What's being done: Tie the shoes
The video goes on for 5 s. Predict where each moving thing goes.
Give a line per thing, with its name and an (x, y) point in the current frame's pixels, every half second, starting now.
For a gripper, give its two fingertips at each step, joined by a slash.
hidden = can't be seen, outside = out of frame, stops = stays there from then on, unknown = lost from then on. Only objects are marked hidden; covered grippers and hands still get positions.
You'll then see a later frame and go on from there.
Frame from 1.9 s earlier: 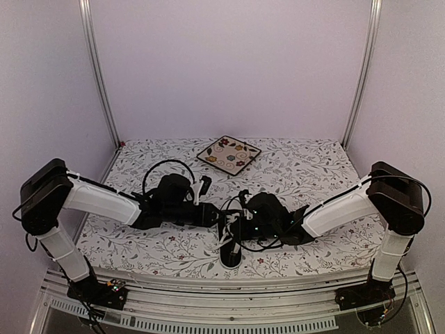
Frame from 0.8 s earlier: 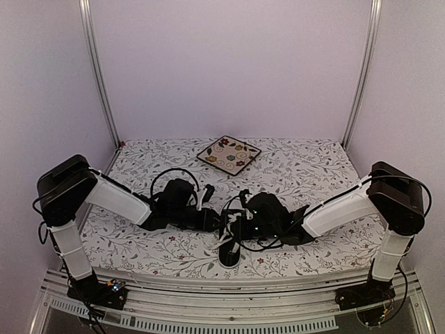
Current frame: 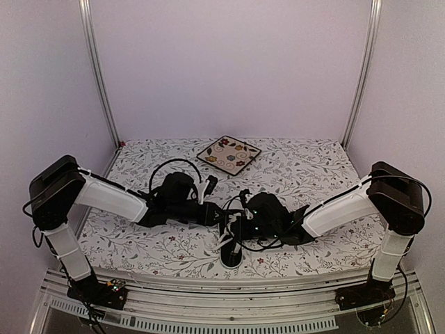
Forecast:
robot's left gripper: (225, 217)/(229, 217) (227, 225)/(229, 225) (228, 227)/(230, 228) (230, 228)/(232, 228) (232, 229)/(232, 229) (233, 229)/(233, 229) (232, 228)/(232, 228) (219, 218)/(225, 218) (222, 221)/(226, 222) (228, 223)/(230, 223) (229, 226)/(231, 226)

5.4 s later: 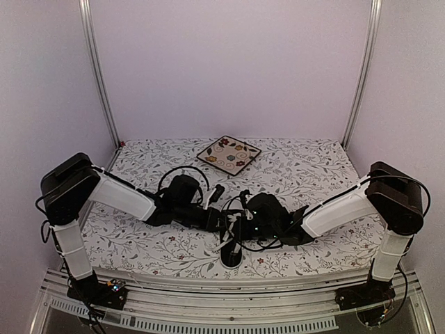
robot's left gripper: (230, 226)/(232, 226) (232, 229)/(233, 229) (232, 229)/(232, 229) (229, 227)/(229, 227) (230, 226)/(230, 226) (229, 226)/(229, 226) (229, 226)/(229, 226) (227, 223)/(227, 223) (218, 224)/(218, 224) (206, 227)/(206, 227) (200, 226)/(200, 226)
robot's right gripper: (232, 227)/(232, 227) (233, 228)/(233, 228) (233, 227)/(233, 227) (242, 227)/(249, 226) (237, 223)/(252, 221) (217, 234)/(231, 228) (228, 233)/(228, 233) (245, 224)/(245, 224) (251, 224)/(251, 224) (254, 225)/(254, 225) (255, 226)/(255, 226)

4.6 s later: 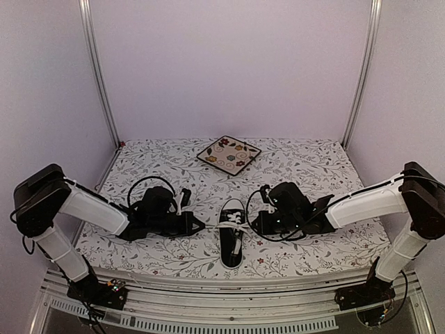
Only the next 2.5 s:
robot's left gripper: (204, 226)/(204, 226) (200, 226)/(200, 226) (196, 225)/(203, 224) (177, 206)/(192, 204) (94, 177)/(108, 164) (80, 199)/(97, 188)
robot's right gripper: (254, 224)/(254, 224) (256, 225)/(256, 225) (253, 225)/(260, 225) (257, 216)/(279, 217) (310, 179)/(330, 187) (348, 175)/(369, 185)

